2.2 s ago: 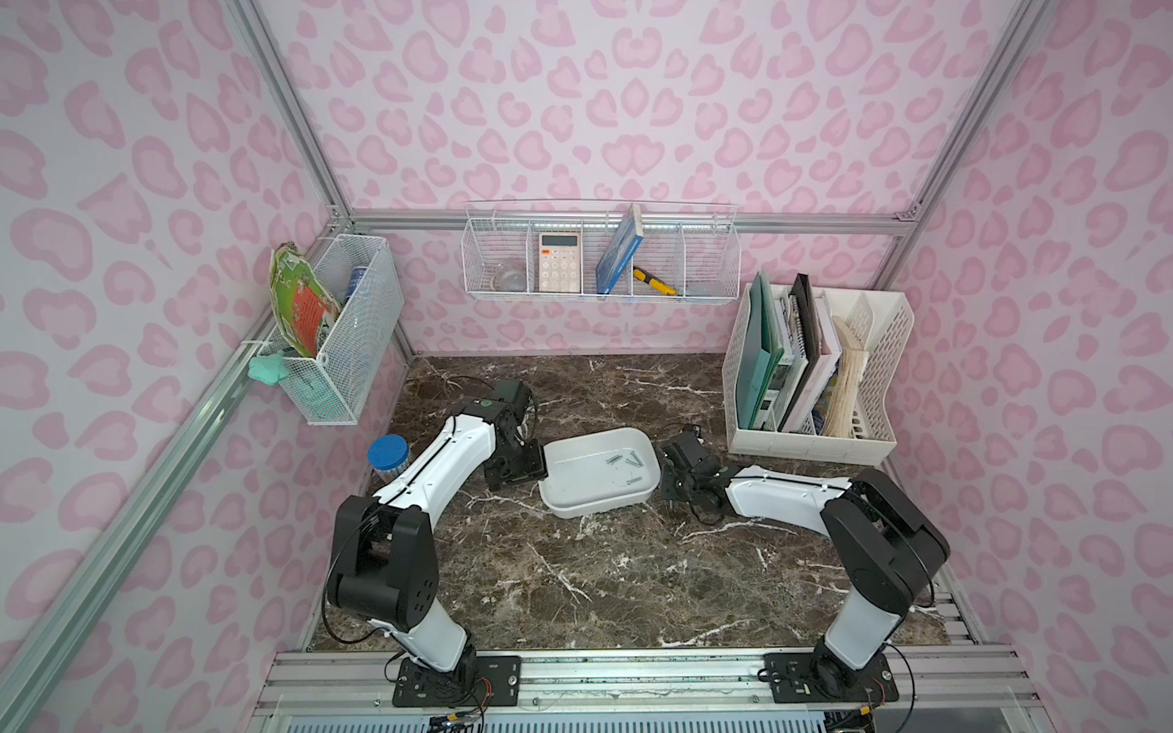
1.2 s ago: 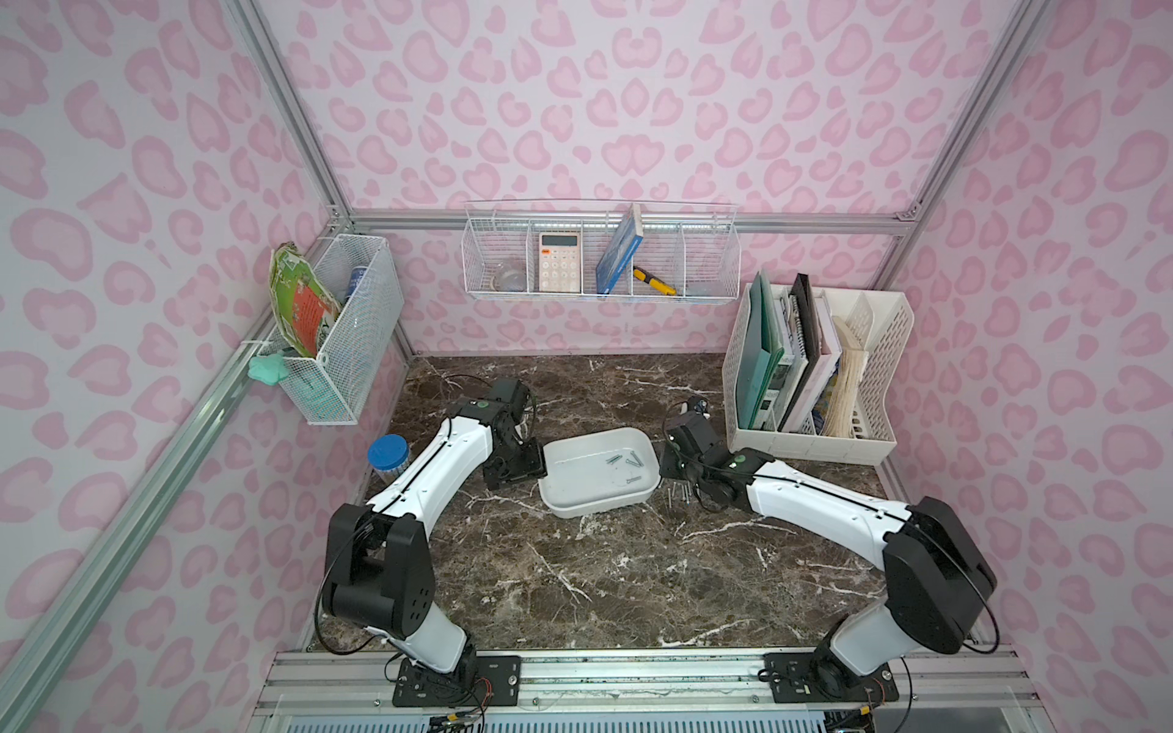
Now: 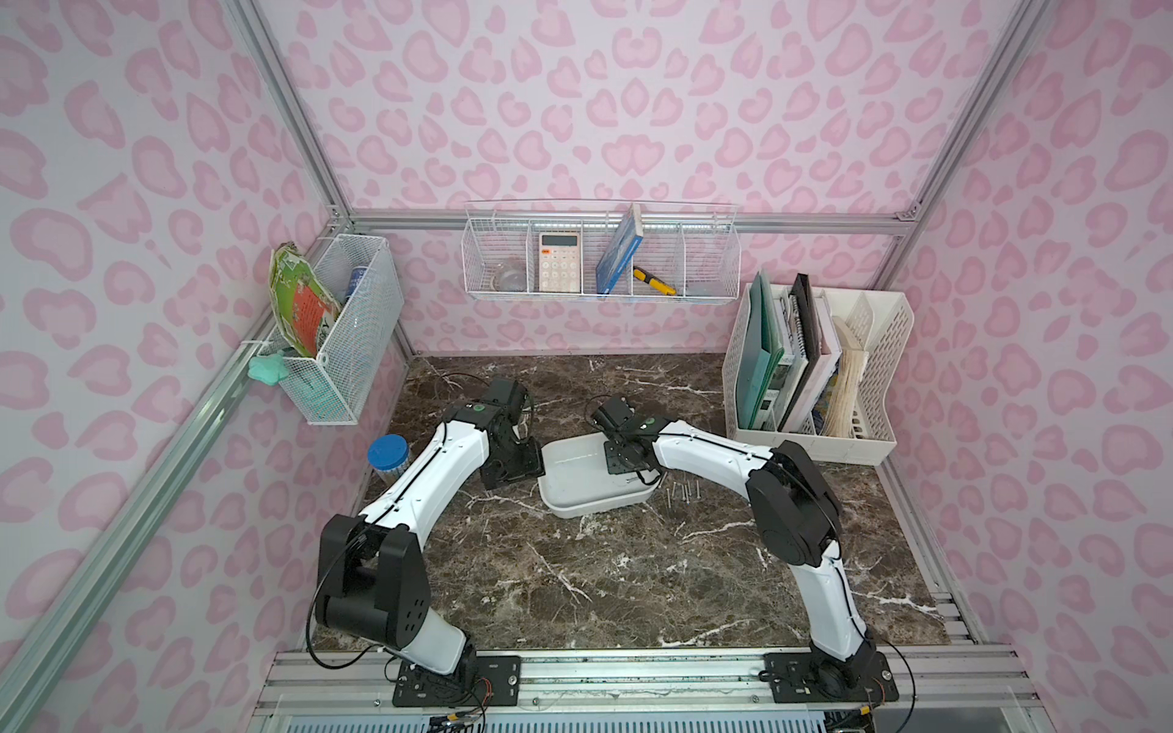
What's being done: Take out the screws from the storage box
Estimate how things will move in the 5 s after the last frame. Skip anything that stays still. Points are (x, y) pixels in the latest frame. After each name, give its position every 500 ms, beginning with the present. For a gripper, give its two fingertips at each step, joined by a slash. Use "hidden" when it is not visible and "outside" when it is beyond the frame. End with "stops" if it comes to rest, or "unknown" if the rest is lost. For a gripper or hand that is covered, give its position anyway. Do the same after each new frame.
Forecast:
right gripper: (618, 464)/(629, 462) (619, 465)/(629, 463) (619, 464)/(628, 462) (617, 459)/(626, 457) (621, 462)/(630, 461) (621, 465)/(629, 463) (620, 461)/(626, 459) (618, 459)/(624, 457) (633, 463)/(639, 463) (660, 481)/(665, 481) (666, 491)/(673, 491)

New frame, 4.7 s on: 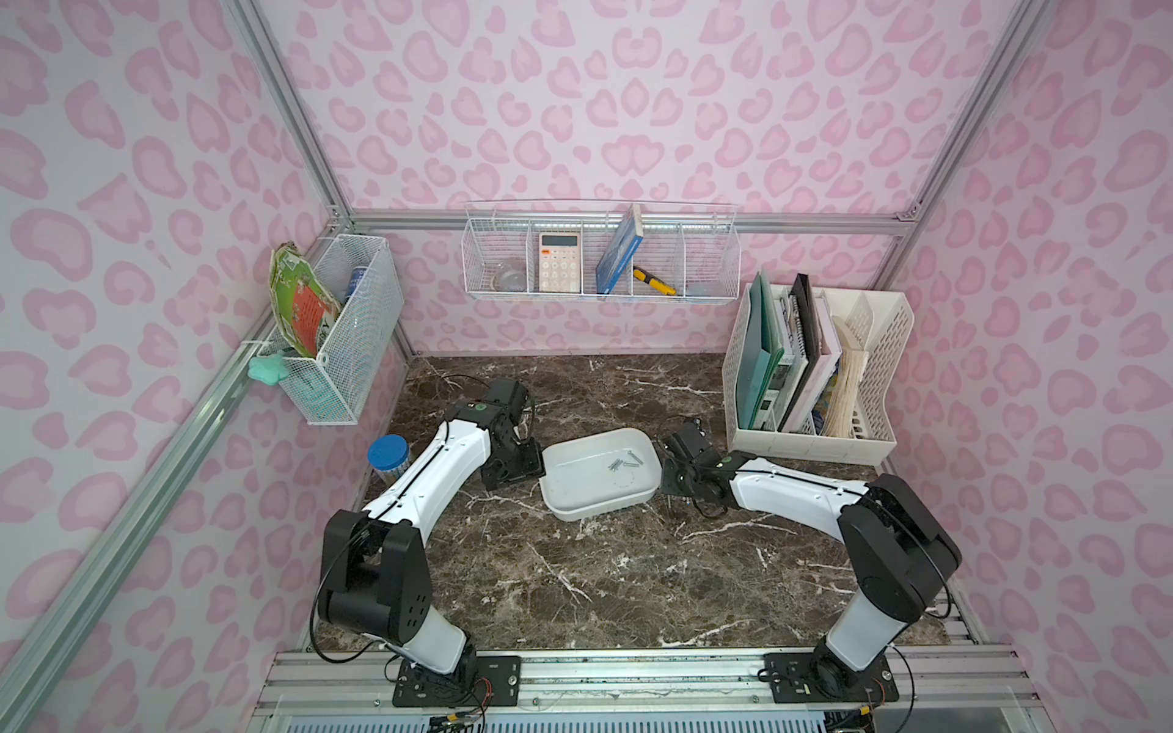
right gripper: (671, 491)/(676, 491) (663, 491)/(671, 491) (665, 482)/(673, 482) (629, 460)/(638, 460) (627, 463)/(637, 461) (626, 464)/(635, 462) (625, 464)/(633, 462) (626, 462)/(632, 460) (621, 463)/(626, 461) (628, 462)/(633, 462) (652, 470)/(658, 470)

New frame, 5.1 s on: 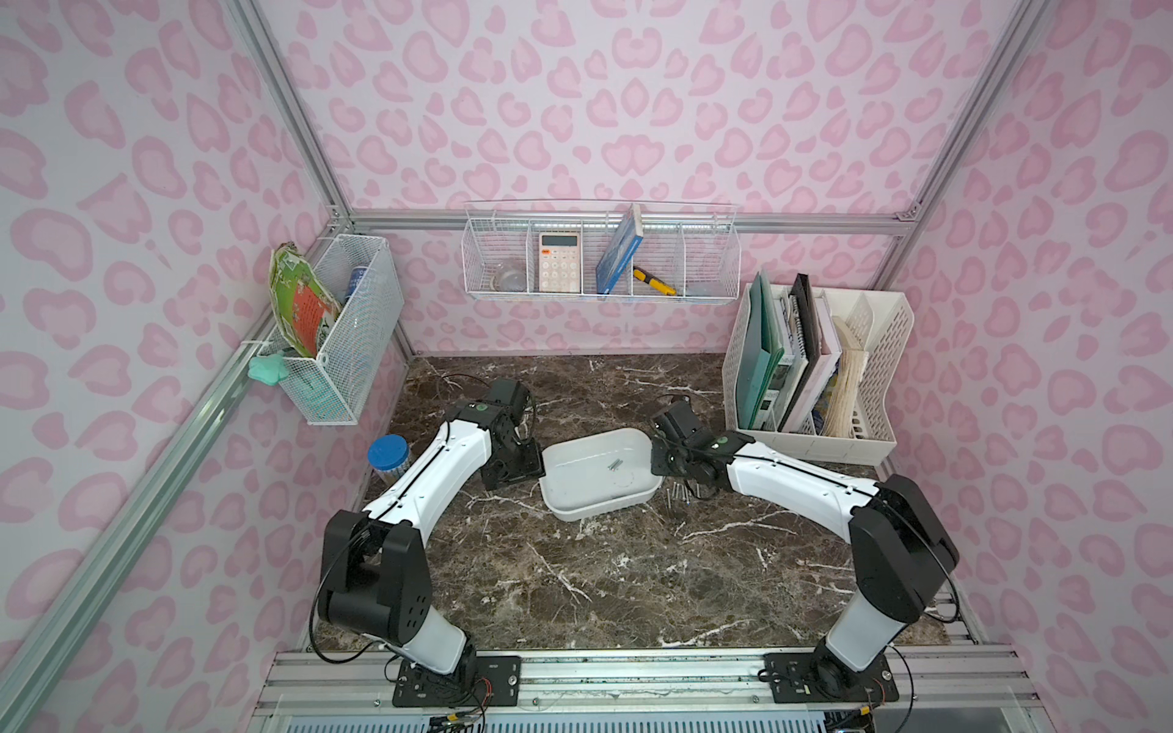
right gripper: (660, 473)/(665, 473) (671, 492)/(677, 492) (651, 482)/(658, 482) (625, 468)/(635, 468) (605, 465)/(616, 463) (608, 478)/(617, 476) (600, 469)/(606, 467) (613, 466)/(619, 465) (623, 464)/(630, 464) (619, 464)/(628, 462) (613, 465)/(622, 463)

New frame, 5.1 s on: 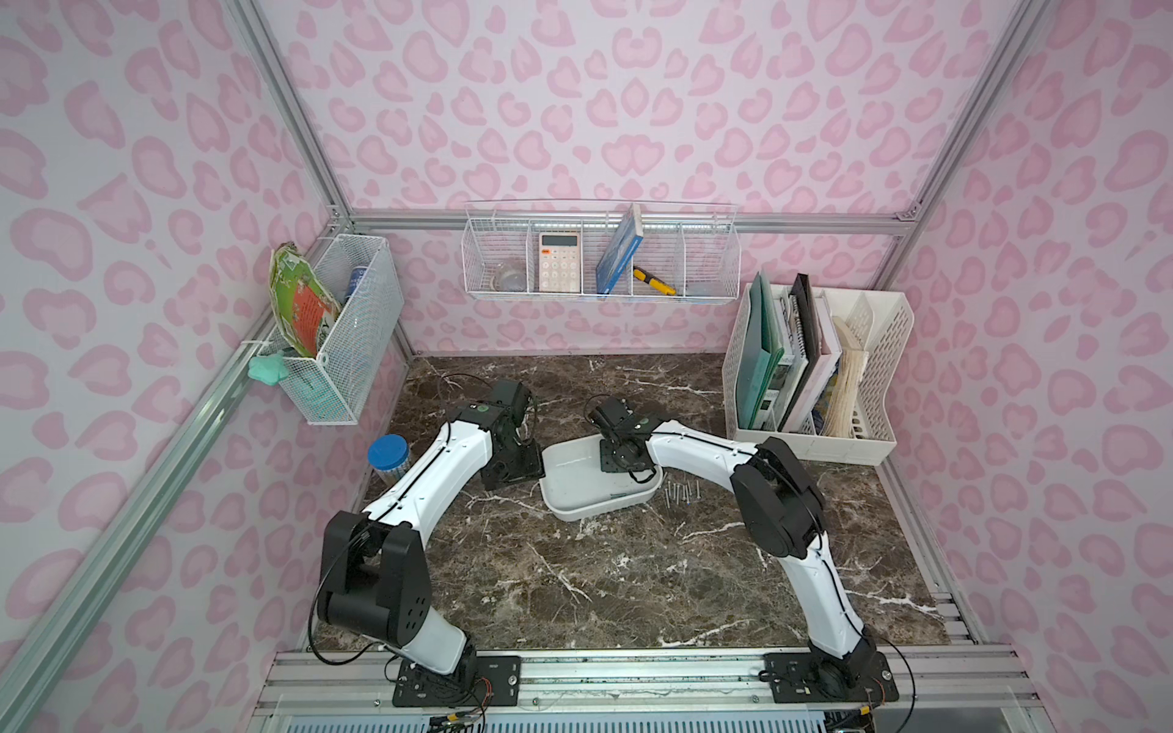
right gripper: (612, 465)/(621, 464) (610, 465)/(619, 464) (609, 466)/(618, 464) (605, 469)/(614, 467) (605, 474)/(612, 472) (601, 471)/(607, 469) (611, 470)/(616, 468) (622, 468)/(627, 466) (642, 475)/(648, 474) (675, 494)/(681, 494) (675, 495)/(683, 495)

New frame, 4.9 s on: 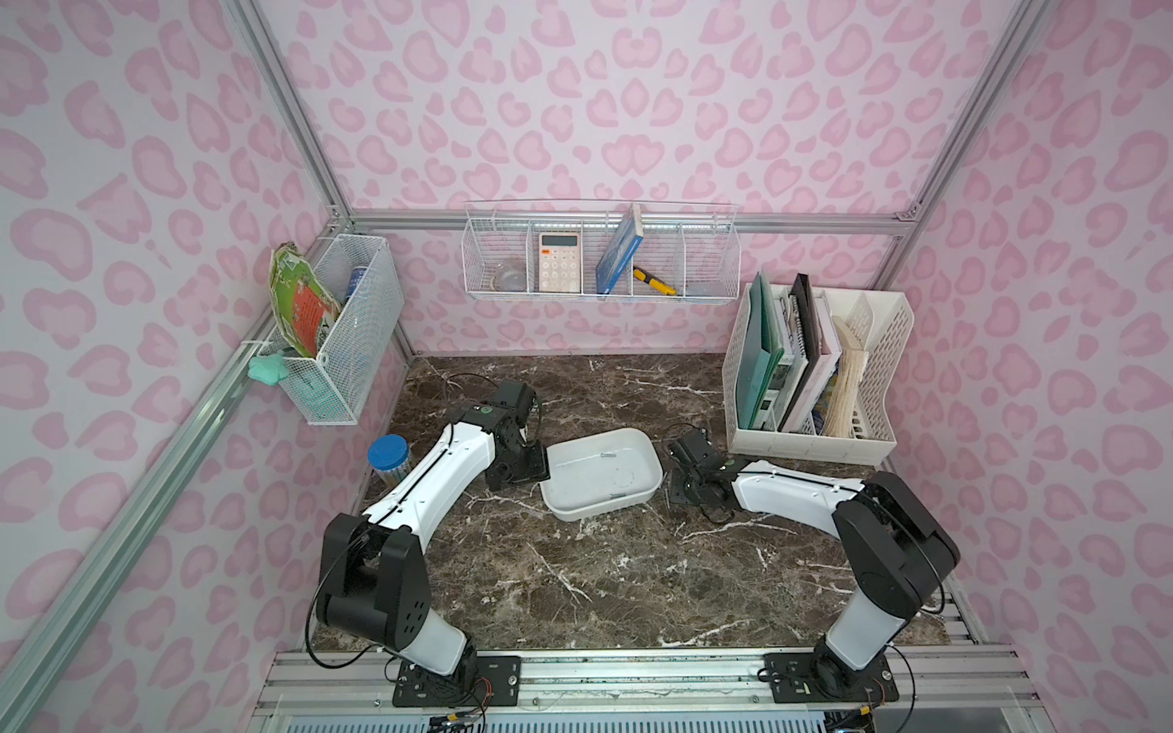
right gripper: (676, 497)/(684, 497) (671, 489)/(680, 489) (638, 475)/(647, 474) (615, 467)/(624, 465) (611, 467)/(620, 464) (607, 467)/(616, 464) (606, 467)/(615, 464) (605, 466)/(615, 464) (605, 465)/(614, 464) stops

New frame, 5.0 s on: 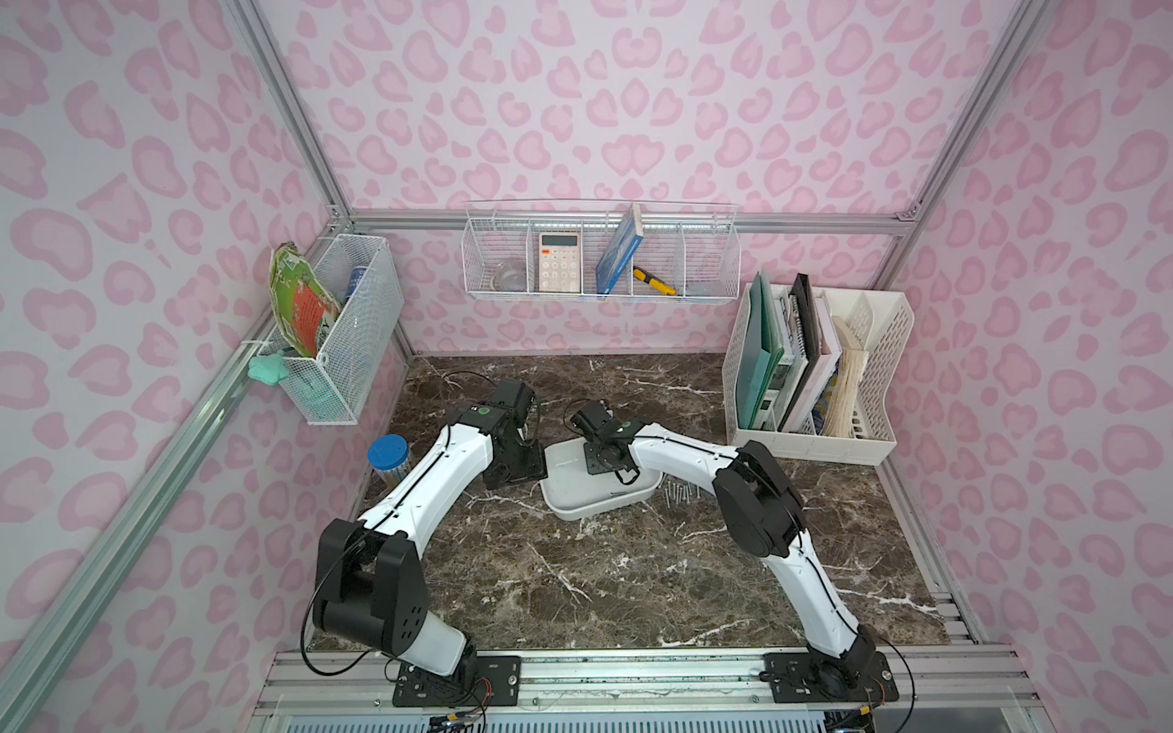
white plastic storage box: (601, 473) (601, 473) (601, 473) (601, 473) (601, 473) (601, 473) (599, 471) (595, 467) (588, 475) (575, 498) (570, 508)
left gripper: (548, 476)/(541, 482) (548, 476)/(541, 482) (550, 478)/(543, 484) (551, 480)/(543, 485) (550, 479)/(541, 484) (550, 485)/(541, 492) (555, 485)/(545, 496) (560, 478)/(547, 495) (551, 480)/(538, 498) (530, 496)/(517, 514) (520, 502)/(510, 520)
right gripper: (599, 467)/(605, 465) (610, 456)/(616, 454) (642, 456)/(647, 456) (669, 485)/(675, 485) (672, 494)/(679, 494) (680, 493)/(689, 495) (691, 499)/(700, 501) (695, 506)/(704, 508) stops

